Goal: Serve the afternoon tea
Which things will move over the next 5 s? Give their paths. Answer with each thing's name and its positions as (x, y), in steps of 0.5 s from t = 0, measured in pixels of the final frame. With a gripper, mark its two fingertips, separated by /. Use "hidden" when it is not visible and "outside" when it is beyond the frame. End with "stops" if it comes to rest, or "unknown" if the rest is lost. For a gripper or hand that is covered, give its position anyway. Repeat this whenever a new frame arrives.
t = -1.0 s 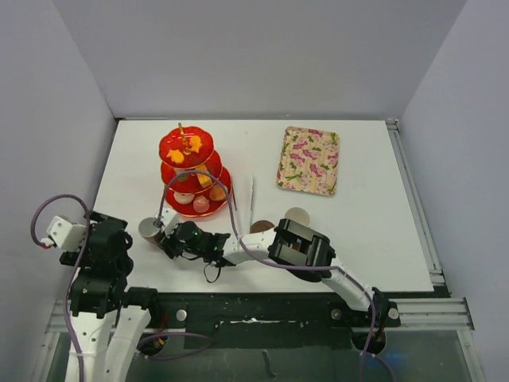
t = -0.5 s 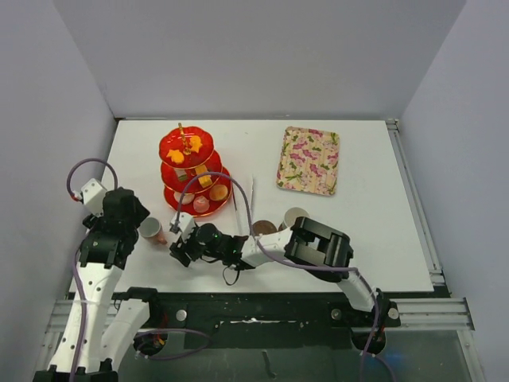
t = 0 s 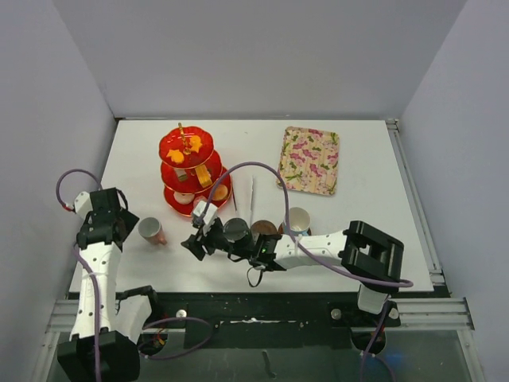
small pink cup: (152, 231) (152, 231) (153, 228) (167, 221) (193, 221) (202, 223) (207, 223) (211, 224) (216, 224) (235, 222) (257, 222)
robot's left gripper: (119, 235)/(129, 222) (132, 233)/(139, 224) (139, 232)/(142, 229) (152, 228)/(153, 227) (184, 224)/(186, 223) (189, 225)/(190, 225) (194, 227)/(196, 226) (198, 228)/(200, 227) (196, 224)/(203, 222) (188, 222)/(207, 215) (173, 225)/(193, 217)
robot's right gripper: (182, 242)/(192, 225) (190, 236)/(202, 219) (199, 231)/(213, 214) (205, 240)/(217, 222) (213, 241)/(224, 224) (213, 246)/(225, 232) (214, 243)/(224, 233) (215, 235)/(221, 230) (215, 236)/(219, 232) (237, 235)/(241, 232) (262, 236)/(267, 234)

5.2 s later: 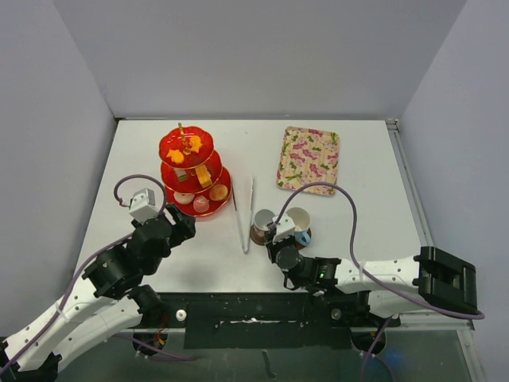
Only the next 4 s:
robot's left gripper: (172, 225)/(192, 217) (172, 225)/(192, 218) (172, 226)/(192, 218) (172, 226)/(192, 218) (171, 227)/(191, 219) (168, 226)/(189, 218) (161, 216)/(185, 210) (113, 210)/(133, 197) (84, 181)/(106, 164)
robot's right gripper: (266, 235)/(270, 233) (267, 237)/(271, 235) (262, 235)/(266, 234) (260, 239)/(274, 233) (259, 233)/(277, 226) (261, 222)/(284, 213) (280, 191)/(309, 183) (332, 167)/(364, 169) (387, 144)/(424, 153)

